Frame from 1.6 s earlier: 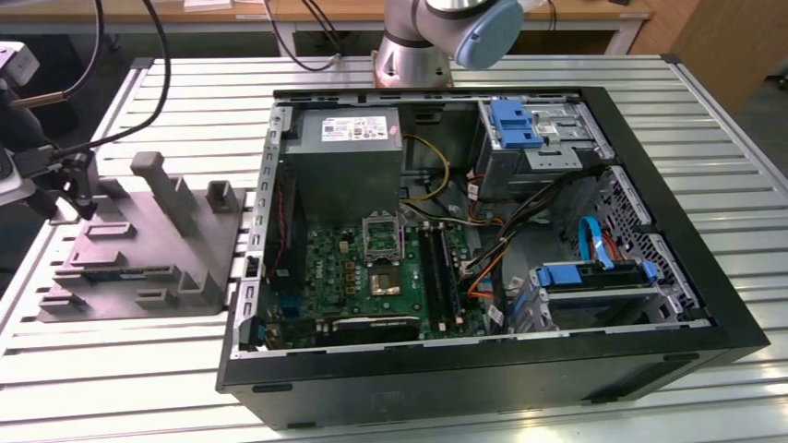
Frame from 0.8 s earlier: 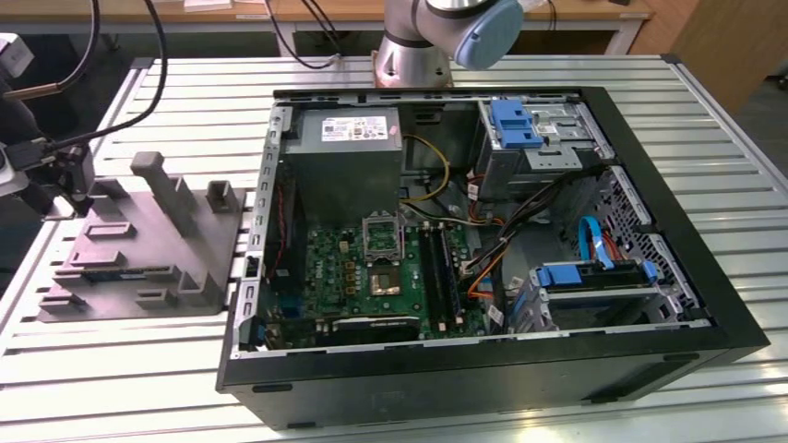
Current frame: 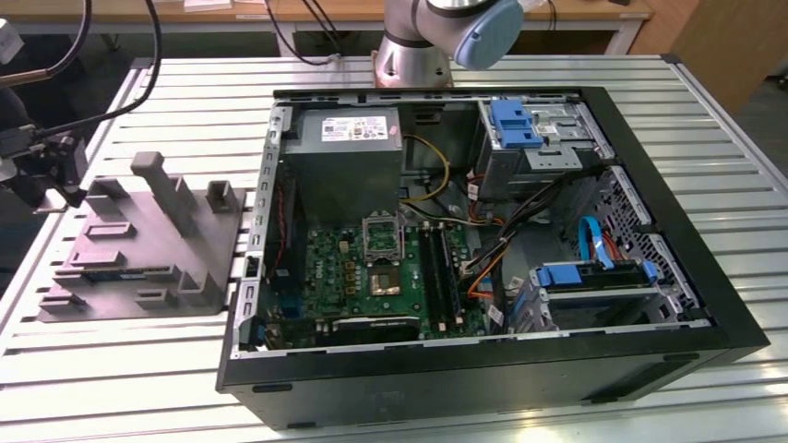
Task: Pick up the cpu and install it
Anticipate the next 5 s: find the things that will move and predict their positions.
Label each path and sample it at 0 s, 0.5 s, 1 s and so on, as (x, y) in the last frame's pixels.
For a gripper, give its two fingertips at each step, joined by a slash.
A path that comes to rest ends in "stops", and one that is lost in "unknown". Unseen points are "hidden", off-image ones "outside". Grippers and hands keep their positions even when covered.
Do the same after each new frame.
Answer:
square silver CPU chip: (51, 202) (45, 196) (40, 192) (36, 187) (30, 183) (25, 178) (20, 172) (14, 165) (7, 158) (6, 154) (4, 151)
gripper: (82, 209)/(49, 209) (78, 204)/(44, 205) (73, 199)/(39, 200) (68, 194)/(33, 195) (64, 190)/(28, 190) (59, 184)/(22, 185) (54, 179)/(17, 179) (49, 174)/(12, 174) (43, 168)/(5, 169) (38, 162)/outside (32, 157)/outside

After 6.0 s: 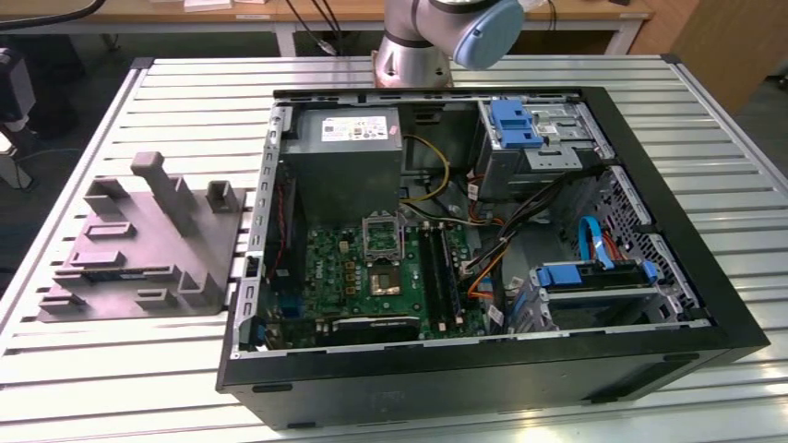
gripper: (32, 155)/outside (35, 155)/outside (37, 155)/outside (40, 155)/(1, 155) (40, 155)/(1, 155) (37, 151)/outside (37, 151)/outside (39, 151)/outside (42, 151)/(2, 151) stops

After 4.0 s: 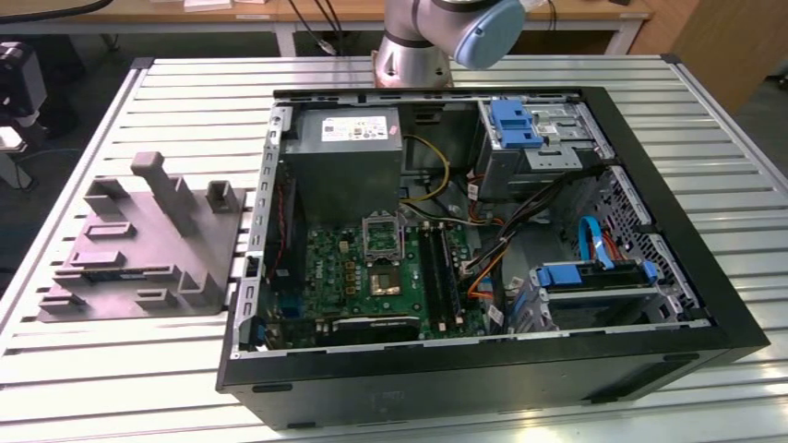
square silver CPU chip: (7, 140) (10, 140) (13, 140) (16, 140) (18, 140) (22, 140) (25, 140) (28, 139) (32, 139) (37, 139) (42, 139)
gripper: (42, 151)/(2, 151) (45, 151)/(5, 151) (48, 150)/(8, 151) (50, 150)/(11, 151) (53, 150)/(13, 150) (56, 150)/(16, 150) (59, 150)/(19, 150) (62, 150)/(22, 150) (65, 150)/(25, 150) (70, 149)/(30, 150) (75, 149)/(35, 149)

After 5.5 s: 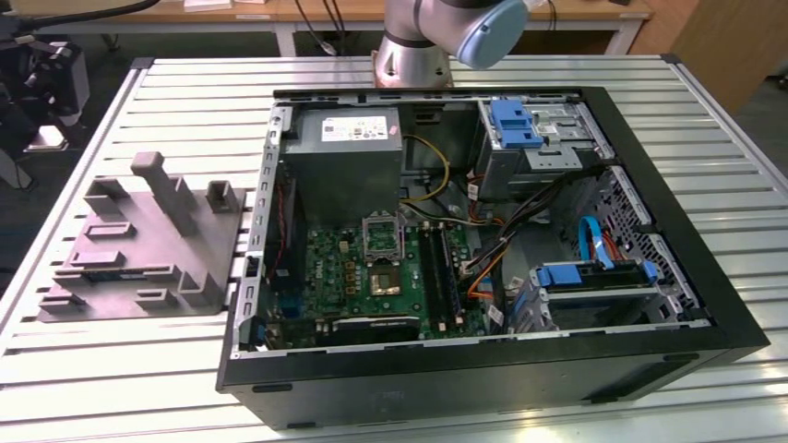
square silver CPU chip: (48, 139) (53, 139) (57, 139) (62, 139) (67, 138) (73, 138) (78, 138) (82, 138) (85, 137) (89, 137) (93, 137)
gripper: (80, 149)/(41, 149) (86, 149)/(46, 149) (91, 148)/(51, 149) (96, 148)/(57, 148) (101, 148)/(62, 148) (105, 148)/(65, 148) (109, 147)/(70, 148) (113, 147)/(74, 147) (116, 147)/(77, 147) (120, 147)/(81, 147) (123, 147)/(84, 147)

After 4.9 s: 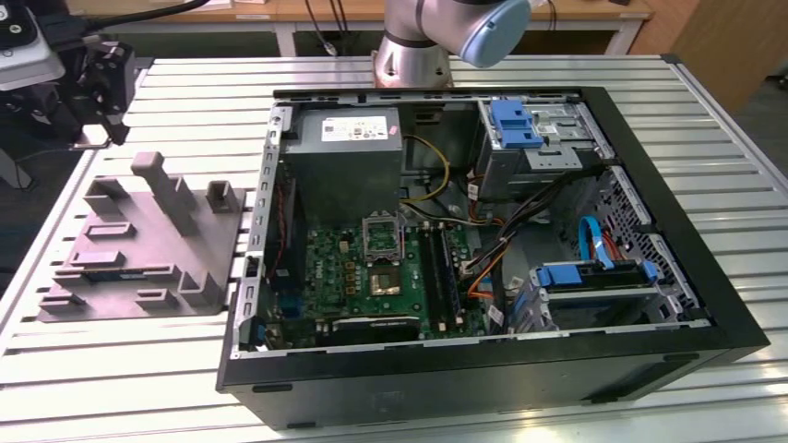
square silver CPU chip: (92, 137) (96, 137) (100, 136) (108, 135) (123, 135) (140, 135) (158, 134) (175, 133) (191, 133) (206, 133) (223, 132)
gripper: (123, 147)/(84, 147) (126, 147)/(87, 147) (130, 146)/(91, 147) (137, 146)/(98, 146) (150, 145)/(112, 146) (170, 144)/(132, 145) (186, 144)/(148, 144) (201, 143)/(163, 143) (216, 142)/(179, 142) (231, 142)/(194, 142) (246, 141)/(209, 141)

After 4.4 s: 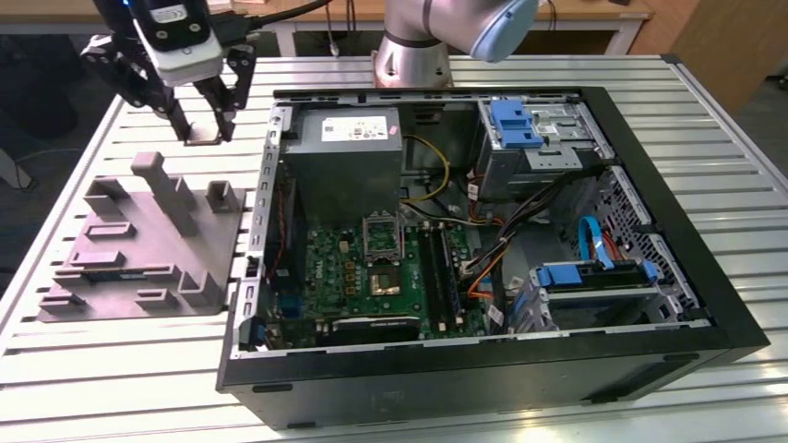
square silver CPU chip: (203, 133) (220, 132) (236, 132) (256, 131) (278, 130) (300, 129) (322, 128) (337, 128) (348, 129) (355, 133) (359, 137)
gripper: (228, 142)/(191, 142) (243, 141)/(206, 141) (259, 140)/(222, 140) (277, 139)/(240, 140) (299, 138)/(262, 139) (321, 137)/(284, 137) (342, 136)/(306, 136) (361, 136)/(326, 136) (369, 137)/(333, 137) (371, 142)/(335, 142) (384, 143)/(348, 143)

